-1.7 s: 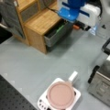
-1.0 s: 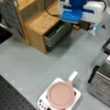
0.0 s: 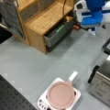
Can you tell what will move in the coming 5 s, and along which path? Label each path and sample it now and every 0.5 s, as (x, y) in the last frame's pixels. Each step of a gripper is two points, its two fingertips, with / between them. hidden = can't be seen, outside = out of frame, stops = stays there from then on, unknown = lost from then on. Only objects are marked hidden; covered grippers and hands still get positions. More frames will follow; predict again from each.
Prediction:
black-framed glass oven door: (106, 57) (106, 57) (106, 57) (106, 57) (106, 57) (104, 55) (102, 53) (99, 52) (97, 51) (95, 52) (95, 53)
gripper: (95, 30)/outside outside outside outside outside outside (102, 39)/outside (94, 40)/outside (87, 41)/(102, 39) (83, 42)/(97, 40) (82, 41)/(96, 40)

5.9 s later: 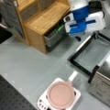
gripper: (81, 40)/(95, 39) (82, 41)/(96, 39) (82, 41)/(97, 39) (82, 41)/(97, 39) (84, 42)/(99, 40) (86, 43)/(102, 41) (94, 47)/outside (96, 49)/outside (97, 53)/outside (99, 56)/outside (104, 56)/outside

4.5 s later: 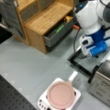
silver oven tray: (108, 60) (108, 60) (108, 60) (108, 61) (108, 61) (108, 60) (108, 60) (105, 58) (102, 56) (101, 55) (101, 55)
teal bowl: hidden hidden hidden hidden hidden hidden hidden (108, 55) (108, 53) (108, 53) (108, 54)
orange toy carrot: hidden hidden hidden hidden hidden hidden hidden (108, 56) (106, 54) (104, 54) (106, 54)
gripper: (99, 56)/outside (104, 56)/outside (107, 57)/outside (108, 60)/outside outside outside outside (104, 50)/(106, 50) (100, 49)/(102, 48) (98, 50)/(99, 49) (91, 53)/(103, 48)

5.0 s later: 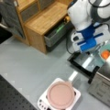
teal bowl: (108, 54) (108, 54) (108, 54) (108, 54) (108, 54) (108, 54) (108, 54) (108, 54) (108, 54) (107, 54) (105, 53)
orange toy carrot: (106, 54) (106, 54) (106, 54) (106, 54) (106, 54) (106, 54) (106, 54) (106, 55) (105, 55) (103, 54) (100, 53)
gripper: (91, 53)/(103, 48) (88, 52)/(102, 47) (82, 44)/(97, 40) (84, 44)/(99, 41) (93, 47)/(108, 45) (93, 49)/(108, 47) (91, 53)/(107, 52) (91, 54)/(107, 53) (95, 53)/(101, 53) (98, 53)/(98, 53) (94, 50)/(94, 50)

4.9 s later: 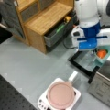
teal bowl: (106, 54) (99, 51) (87, 52) (72, 57) (58, 62) (47, 67) (39, 70) (34, 74) (33, 77) (33, 79) (31, 80)
orange toy carrot: (102, 54) (93, 50) (82, 51) (69, 56) (56, 61) (48, 70) (42, 76) (37, 79) (36, 81) (35, 83) (34, 84)
gripper: (95, 51)/(96, 51) (86, 46)/(87, 46) (76, 47)/(76, 47) (61, 49)/(62, 49) (46, 52)/(46, 52) (37, 58)/(38, 58) (30, 62)/(30, 62) (24, 67)/(25, 67) (23, 70)/(23, 70) (23, 71)/(24, 72) (22, 71)/(25, 73)

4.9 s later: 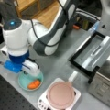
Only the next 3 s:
orange toy carrot: (34, 85) (32, 84) stops
gripper: (23, 71)/(24, 72) (19, 69)/(28, 74) (18, 65)/(30, 72) (27, 57)/(39, 64) (49, 48)/(61, 55) (69, 39)/(81, 47) (72, 37)/(85, 44)

